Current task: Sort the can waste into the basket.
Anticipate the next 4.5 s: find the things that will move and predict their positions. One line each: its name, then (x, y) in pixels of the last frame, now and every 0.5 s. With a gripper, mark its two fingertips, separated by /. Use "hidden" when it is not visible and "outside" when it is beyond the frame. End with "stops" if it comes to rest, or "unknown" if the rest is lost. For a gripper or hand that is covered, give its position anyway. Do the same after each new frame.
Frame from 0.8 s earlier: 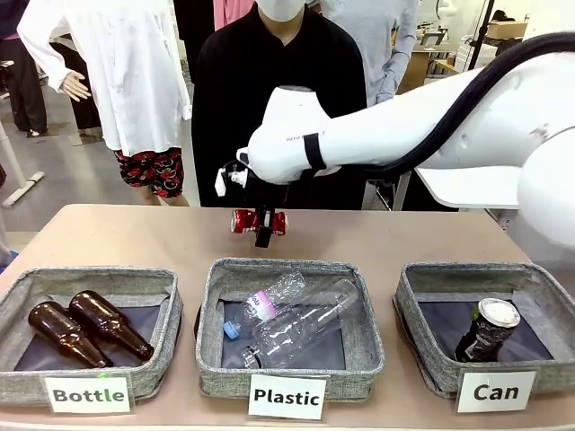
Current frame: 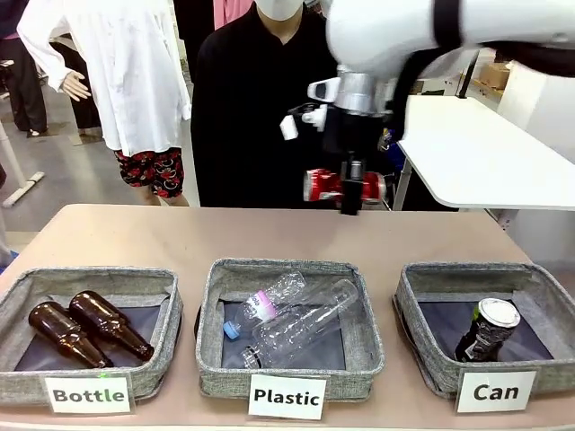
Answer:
crushed red can: (345, 187) (474, 218) (509, 232) (503, 259) (494, 315) (492, 327) stops
robot's right gripper: (337, 220)/(337, 220) (464, 253)/(464, 253) (502, 265)/(506, 273) (499, 261)/(508, 275) (494, 246)/(506, 268) (466, 244)/(466, 254) (455, 212)/(449, 183) (493, 206)/(501, 163) (478, 209)/(482, 168) (482, 208)/(486, 167)

